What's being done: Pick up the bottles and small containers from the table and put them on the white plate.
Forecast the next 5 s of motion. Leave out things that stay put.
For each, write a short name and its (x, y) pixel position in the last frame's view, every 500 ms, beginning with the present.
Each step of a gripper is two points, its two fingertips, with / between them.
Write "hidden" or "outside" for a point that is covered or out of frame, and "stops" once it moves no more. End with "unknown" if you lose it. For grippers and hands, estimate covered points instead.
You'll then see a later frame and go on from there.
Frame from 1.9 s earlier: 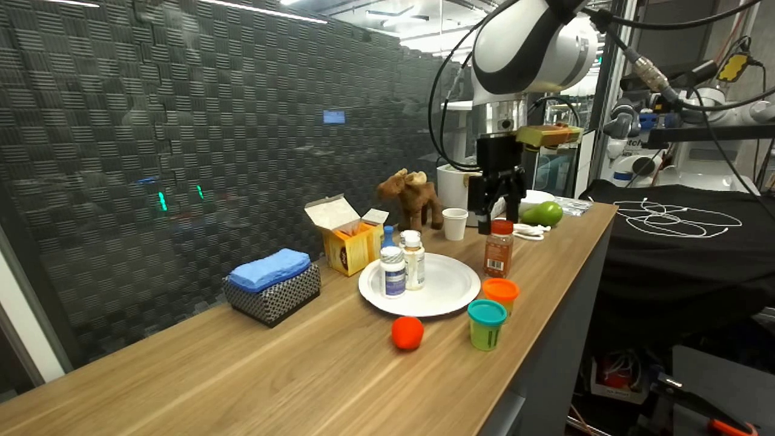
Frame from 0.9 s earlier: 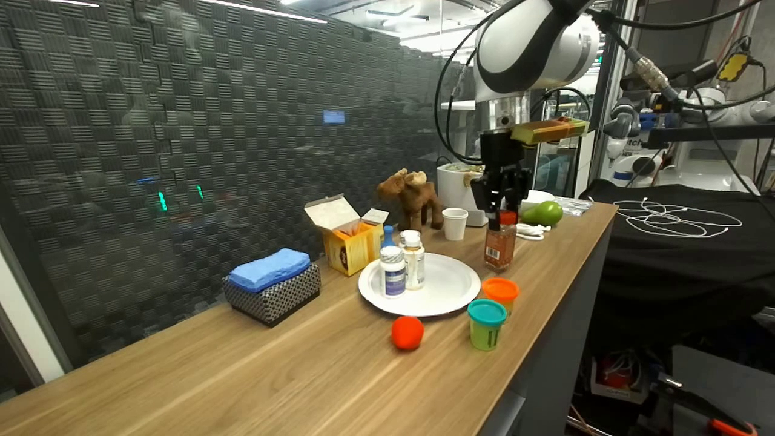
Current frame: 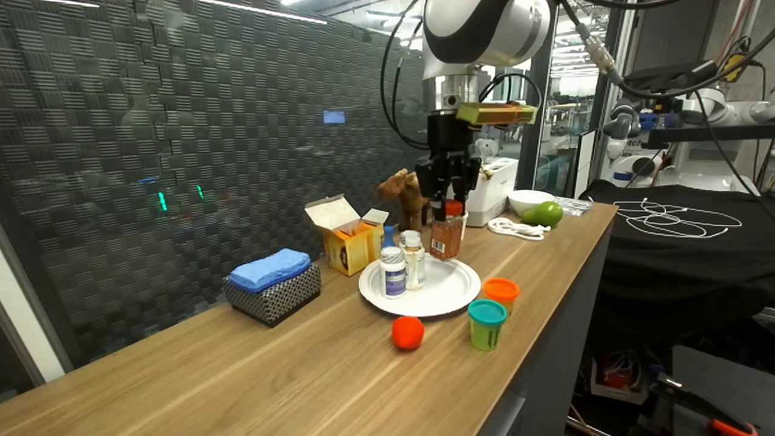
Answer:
spice bottle with red cap: (447, 230) (441, 249) stops
gripper: (460, 216)/(443, 221) (452, 234)/(436, 240) (448, 239)/(432, 245) (457, 220)/(425, 229) (479, 204)/(437, 203) (502, 231)/(452, 226) (529, 242)/(478, 251) (525, 249)/(473, 257) (515, 264)/(460, 266) (517, 267)/(462, 268) (527, 271)/(474, 274)

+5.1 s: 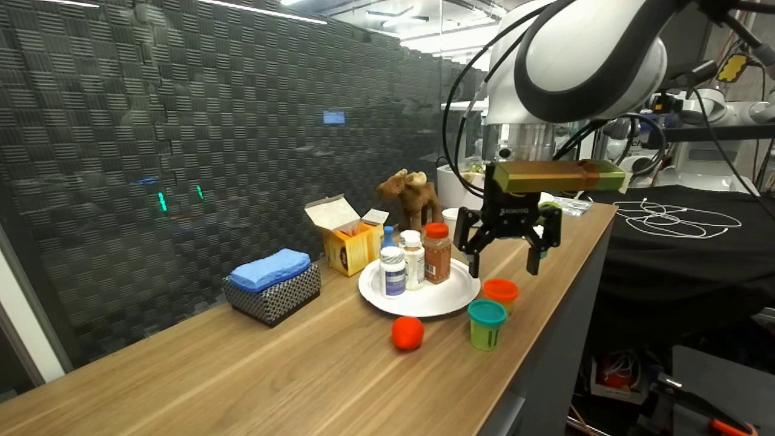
yellow tub with orange lid: (499, 298) (499, 298) (504, 298) (484, 283) (464, 269) (449, 269) (443, 274) stops
gripper: (530, 273)/(476, 276) (536, 289)/(482, 295) (522, 304)/(490, 307) (511, 293)/(483, 293) (484, 271)/(457, 270) (460, 276)/(434, 276) (457, 278)/(430, 278) (476, 274)/(428, 274) (479, 263)/(429, 261) (493, 270)/(437, 273) (519, 301)/(464, 315)

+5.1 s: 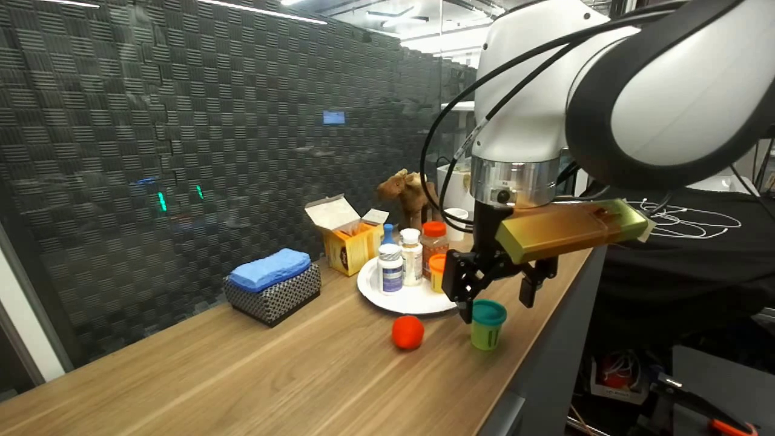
green tub with teal lid: (486, 325) (485, 324) (484, 323) (474, 313) (446, 287) (422, 282) (408, 286) stops
gripper: (522, 304)/(467, 319) (508, 302)/(458, 315) (498, 312)/(468, 320) (488, 300)/(458, 305) (457, 266)/(427, 268) (436, 273)/(408, 275) (419, 279)/(391, 281) (423, 277)/(377, 282) (438, 291)/(383, 299) (440, 315)/(381, 321) (433, 326)/(375, 331)

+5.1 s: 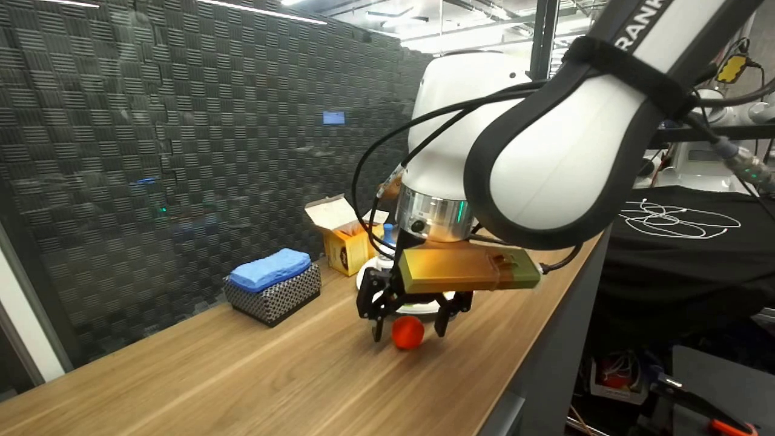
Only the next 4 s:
red ball: (407, 333) (407, 333) (424, 322) (446, 298) (440, 285) (426, 290) stops
gripper: (435, 332)/(377, 338) (421, 341)/(386, 345) (432, 342)/(402, 344) (460, 306)/(431, 304) (457, 298)/(430, 294) (463, 299)/(414, 289) (471, 297)/(419, 289) (516, 270)/(459, 269) (585, 254)/(533, 270)

